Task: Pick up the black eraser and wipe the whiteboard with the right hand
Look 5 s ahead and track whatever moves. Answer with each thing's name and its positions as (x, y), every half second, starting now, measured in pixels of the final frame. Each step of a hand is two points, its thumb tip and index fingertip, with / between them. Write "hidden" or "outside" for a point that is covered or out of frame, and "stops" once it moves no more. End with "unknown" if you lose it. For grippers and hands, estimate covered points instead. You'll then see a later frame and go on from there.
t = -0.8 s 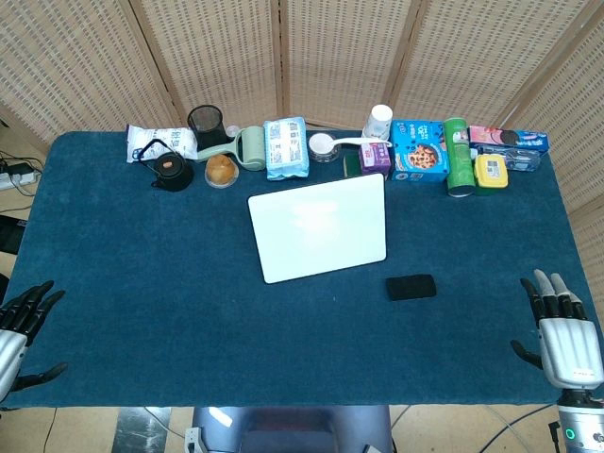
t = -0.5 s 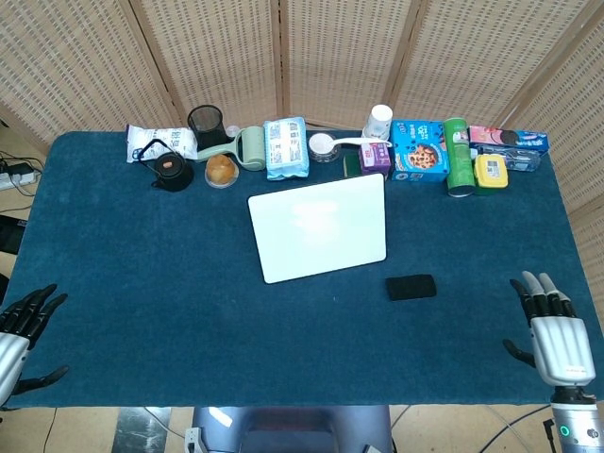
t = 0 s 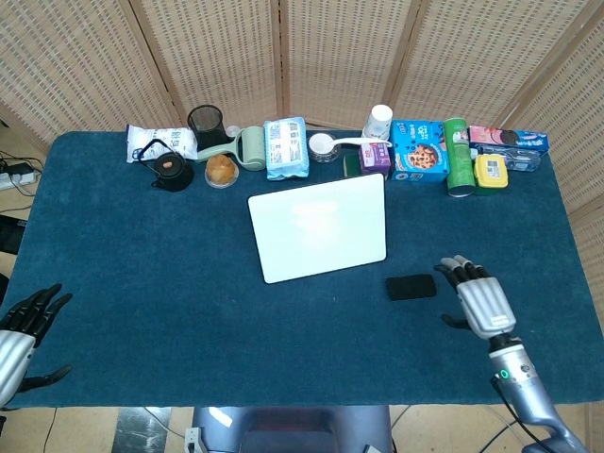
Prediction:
black eraser: (412, 287) (412, 287) (412, 287) (408, 286) (406, 282) (384, 256) (341, 238) (319, 226) (330, 232) (349, 229) (361, 223)
right robot hand: (442, 316)/(434, 267) (425, 307)/(414, 262) (418, 301)/(413, 263) (412, 299)/(408, 265) (409, 296)/(408, 265) (390, 271)/(392, 242) (350, 251)/(341, 227) (329, 239)/(317, 215) (335, 245)/(331, 220) (348, 243)/(355, 219) (356, 238)/(371, 216)

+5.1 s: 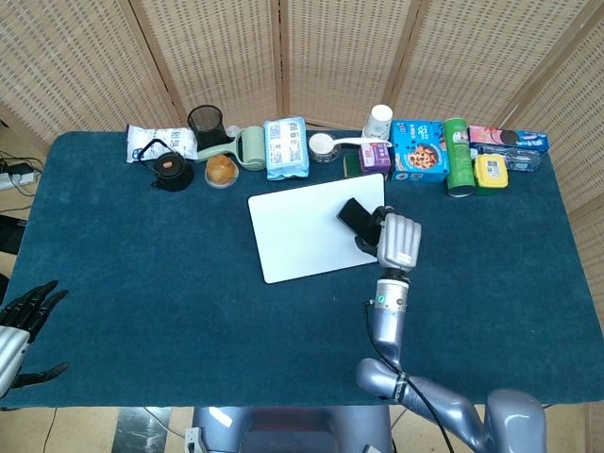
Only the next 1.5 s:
black eraser: (361, 222) (349, 223) (344, 236) (344, 236)
right robot hand: (356, 237)/(372, 215) (348, 238)/(359, 211) (342, 252)/(356, 205) (350, 258)/(363, 205)

